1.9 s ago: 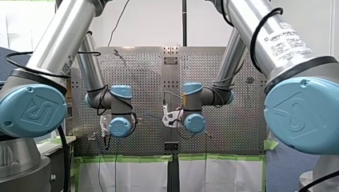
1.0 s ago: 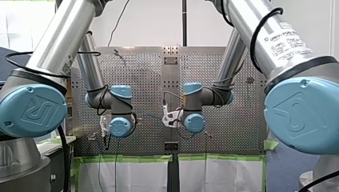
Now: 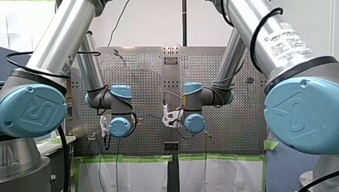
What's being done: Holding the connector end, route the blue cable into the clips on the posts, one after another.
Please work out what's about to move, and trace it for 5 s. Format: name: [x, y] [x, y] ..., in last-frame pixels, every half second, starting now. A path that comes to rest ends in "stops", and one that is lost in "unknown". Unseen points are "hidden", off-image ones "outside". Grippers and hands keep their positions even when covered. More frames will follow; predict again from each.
blue cable: [118, 146] [118, 146] [118, 146] [118, 146] [118, 146] [118, 146] [118, 146] [117, 146] [116, 146] [109, 142] [108, 139]
robot's left gripper: [133, 117] [133, 117] [133, 117] [133, 117] [133, 117] [133, 117] [133, 117] [133, 116] [132, 116] [126, 109] [126, 109]
robot's right gripper: [181, 114] [181, 114] [181, 114] [181, 114] [181, 114] [181, 114] [181, 114] [181, 121] [181, 126] [181, 126] [178, 119]

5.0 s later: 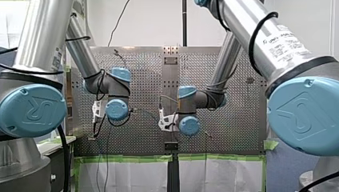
blue cable: [108, 139] [107, 132] [106, 122] [110, 114] [110, 110] [104, 109] [100, 108] [98, 108] [95, 109] [92, 108] [92, 108]
robot's left gripper: [126, 109] [122, 102] [121, 83] [120, 66] [118, 57] [114, 53] [107, 50] [106, 50] [107, 55] [107, 54] [107, 51]
robot's right gripper: [178, 119] [171, 102] [163, 76] [161, 54] [158, 52] [153, 54] [151, 54] [149, 55] [146, 63] [145, 59] [146, 56]

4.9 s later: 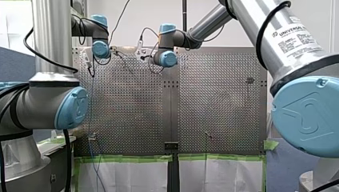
blue cable: [91, 108] [95, 107] [94, 107] [94, 108] [97, 108] [97, 108] [100, 107] [103, 107] [107, 108] stops
robot's left gripper: [107, 52] [108, 53] [108, 54] [109, 55] [108, 58] [107, 62] [108, 58] [105, 63] [106, 67] [110, 56] [110, 50]
robot's right gripper: [146, 57] [148, 56] [150, 55] [151, 59] [154, 58] stops

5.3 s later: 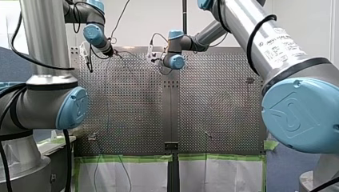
robot's left gripper: [111, 51] [112, 50] [113, 50] [114, 49] [124, 46] [128, 47] [130, 52] stops

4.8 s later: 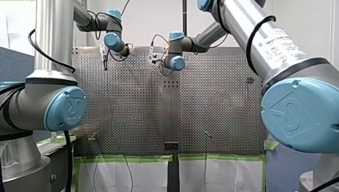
blue cable: [110, 106] [110, 106] [107, 105] [101, 103] [102, 100] [105, 95] [108, 92] [112, 92] [116, 94] [117, 95] [120, 96]
robot's left gripper: [128, 51] [130, 56] [137, 66] [145, 78] [154, 81] [158, 94] [165, 108] [170, 122] [175, 134] [179, 135] [181, 138]
robot's right gripper: [156, 59] [157, 62] [160, 71] [168, 81] [177, 95] [181, 102] [187, 111] [194, 118] [201, 126] [203, 129] [209, 134]

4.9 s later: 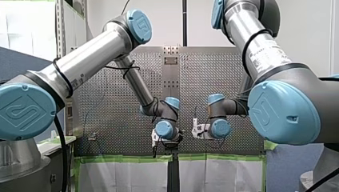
blue cable: [120, 95] [123, 96] [125, 96] [127, 97] [129, 97] [130, 97] stops
robot's left gripper: [180, 136] [188, 143] [196, 138] [201, 138] [202, 140] [201, 140] [202, 140] [204, 142] [206, 139] stops
robot's right gripper: [209, 134] [212, 132] [220, 139] [222, 137] [225, 134] [229, 142] [228, 137] [229, 138] [229, 137] [229, 135] [228, 134]

